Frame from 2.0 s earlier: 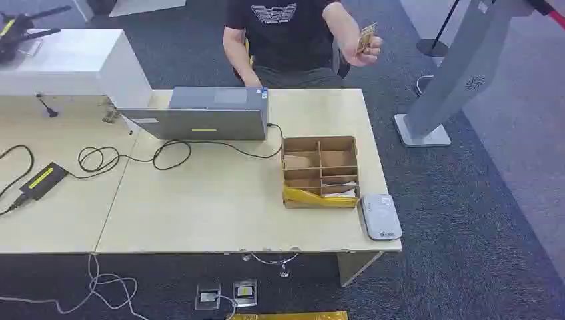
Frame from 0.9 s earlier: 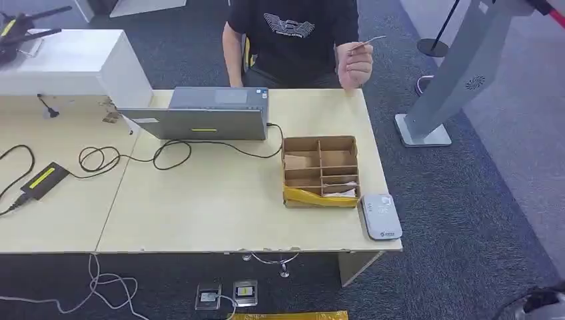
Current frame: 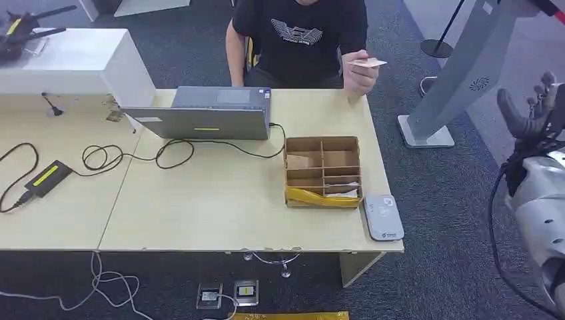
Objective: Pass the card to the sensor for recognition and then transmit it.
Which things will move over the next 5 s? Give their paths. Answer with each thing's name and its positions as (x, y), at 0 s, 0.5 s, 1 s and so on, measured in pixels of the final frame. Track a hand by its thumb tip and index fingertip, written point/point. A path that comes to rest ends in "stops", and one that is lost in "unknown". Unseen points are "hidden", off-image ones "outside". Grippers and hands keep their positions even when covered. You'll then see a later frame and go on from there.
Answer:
patterned tan card: (367, 63) (320, 69) (268, 42) (273, 38) (327, 88) (367, 126) (375, 132) (380, 139) (387, 146) (404, 156) (414, 175)
robot hand: (502, 91)/(531, 100) (403, 110)/(433, 81) (415, 118)/(444, 108) (402, 122)/(419, 105) (392, 128)/(404, 106) (383, 133)/(393, 113) (373, 136)/(380, 123) (378, 141)/(383, 130) (392, 149)/(396, 137) (410, 159)/(413, 147) (419, 178)/(422, 167)
human hand on the right: (363, 56)/(371, 65) (324, 64)/(319, 72) (275, 39)/(271, 45) (280, 37)/(275, 42) (331, 84)/(334, 88) (368, 120)/(376, 122) (374, 127)/(383, 126) (356, 120)/(369, 113) (276, 66)/(276, 70) (264, 70)/(261, 78) (269, 79)/(266, 86)

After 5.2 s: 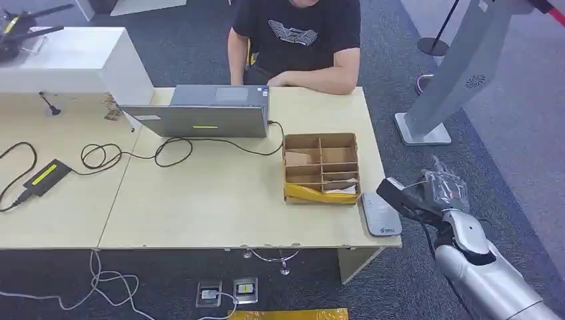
patterned tan card: (415, 185) (403, 199) (391, 205) (383, 207) (383, 205) (407, 176) (427, 143) (405, 130) (377, 129) (343, 113) (310, 98)
robot hand: (419, 188)/(423, 177) (407, 202)/(410, 191) (393, 209)/(393, 199) (384, 210)/(380, 201) (385, 208)/(381, 199) (411, 179)/(407, 168) (432, 147)/(428, 135) (408, 135)/(404, 121) (384, 138)/(380, 122) (373, 141)/(375, 116) (362, 145)/(371, 109)
human hand on the right: (271, 80)/(267, 87) (271, 80)/(267, 87) (271, 81)/(267, 87) (271, 82)/(267, 88) (270, 83)/(266, 89) (265, 63)/(260, 64) (285, 54)/(282, 50) (380, 107)/(394, 98) (368, 120)/(381, 112) (336, 108)/(343, 105) (305, 95)/(304, 99)

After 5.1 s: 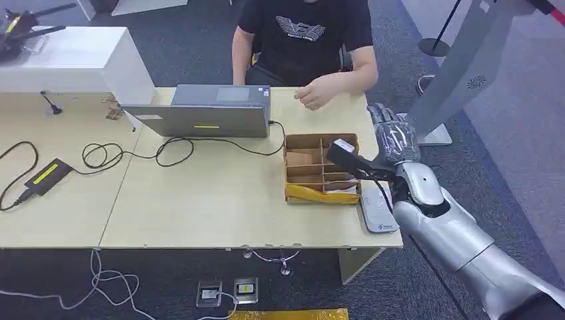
patterned tan card: (303, 95) (305, 101) (308, 108) stops
robot hand: (360, 146)/(370, 108) (360, 159)/(368, 118) (360, 172)/(366, 128) (344, 205)/(352, 162) (342, 213)/(346, 172) (337, 208)/(341, 169) (333, 204)/(337, 166) (329, 200)/(333, 164) (330, 198)/(334, 162) (334, 197)/(339, 160) (334, 195)/(338, 159)
human hand on the left: outside outside outside (278, 81)/(280, 88) (292, 80)/(288, 89) (293, 80)/(288, 89) (293, 80)/(289, 89) (297, 78)/(292, 88) (299, 75)/(294, 86) (302, 72)/(297, 84) (294, 80)/(290, 89)
human hand on the right: (298, 93)/(297, 97) (301, 102)/(301, 108) (303, 111)/(305, 119) (299, 65)/(303, 72) (292, 78)/(294, 86) (293, 78)/(294, 86) (293, 79)/(295, 86) (295, 79)/(295, 86) (297, 79)/(296, 86) (299, 77)/(298, 85) (294, 80)/(295, 87)

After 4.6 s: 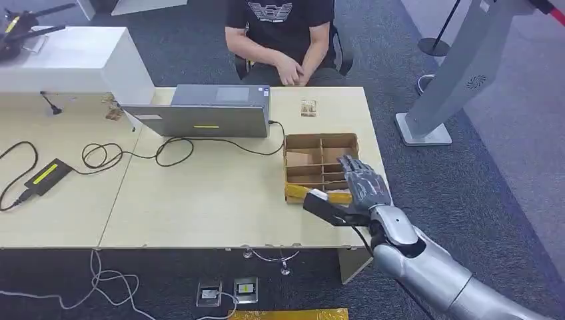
robot hand: (335, 196)/(340, 159) (333, 195)/(337, 159) (329, 192)/(334, 160) (328, 190)/(332, 169) (336, 187)/(338, 176) (343, 185)/(345, 174) (344, 192)/(350, 167) (345, 190)/(352, 165) (344, 185)/(350, 162) (345, 182)/(353, 148) (346, 179)/(356, 134)
human hand on the left: (303, 71)/(298, 83) (294, 80)/(290, 89) (297, 80)/(292, 89) (303, 73)/(299, 83) stops

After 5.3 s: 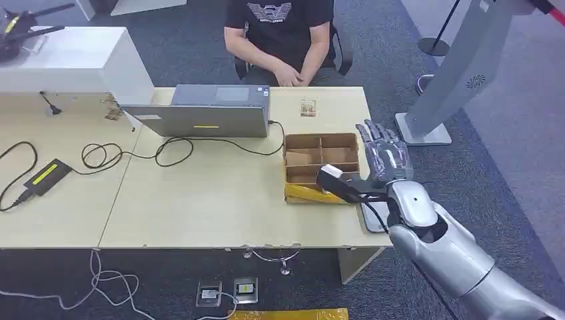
tan card: hidden hidden hidden (342, 183) (342, 183) (342, 183) (342, 183) (340, 186) (339, 189) (338, 164) (334, 132)
cardboard box with dividers: (321, 168) (321, 168) (321, 168) (321, 168) (321, 168) (321, 168) (321, 168) (323, 174) (324, 179) stops
robot hand: (347, 177)/(358, 126) (347, 180)/(356, 132) (347, 184)/(355, 139) (347, 187)/(353, 146) (348, 189)/(353, 156) (349, 191)/(352, 166) (350, 193)/(351, 177) (349, 191)/(351, 178) (348, 188)/(350, 177) (344, 159)/(346, 148) (341, 126)/(342, 116)
human hand on the left: (303, 77)/(298, 86) (303, 77)/(298, 86) (303, 77)/(298, 86) (303, 77)/(298, 86) (303, 77)/(298, 86) (303, 77)/(298, 86) (303, 77)/(298, 86) (302, 75)/(298, 85) (299, 73)/(296, 84) (290, 78)/(287, 88) (281, 85)/(279, 93)
human hand on the right: (299, 79)/(298, 86) (299, 79)/(298, 86) (299, 79)/(298, 86) (299, 79)/(298, 86) (299, 79)/(298, 86) (299, 79)/(298, 86) (299, 79)/(298, 86) (299, 79)/(298, 86) (297, 79)/(297, 87) (297, 73)/(301, 82) (302, 72)/(309, 83)

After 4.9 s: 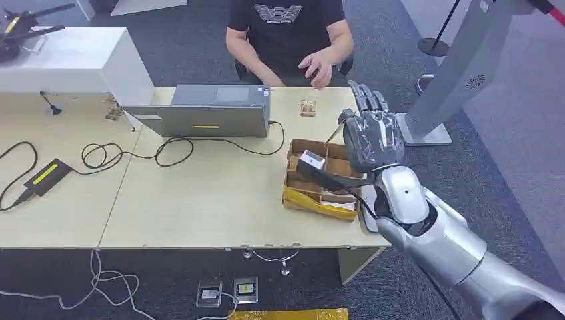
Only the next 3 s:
tan card: (335, 133) (331, 126) (335, 116) (324, 95) (322, 103) (317, 107) (322, 104)
robot hand: (342, 126)/(343, 117) (339, 123)/(338, 112) (345, 115)/(344, 105) (350, 133)/(365, 86) (352, 141)/(364, 93) (393, 124)/(402, 86) (457, 142)/(468, 115)
human hand on the left: (283, 85)/(281, 93) (274, 86)/(272, 95) stops
human hand on the right: (300, 65)/(307, 75) (309, 97)/(318, 113) (322, 111)/(334, 116) (330, 94)/(326, 101) (320, 100)/(322, 108) (313, 107)/(321, 111) (317, 103)/(321, 109)

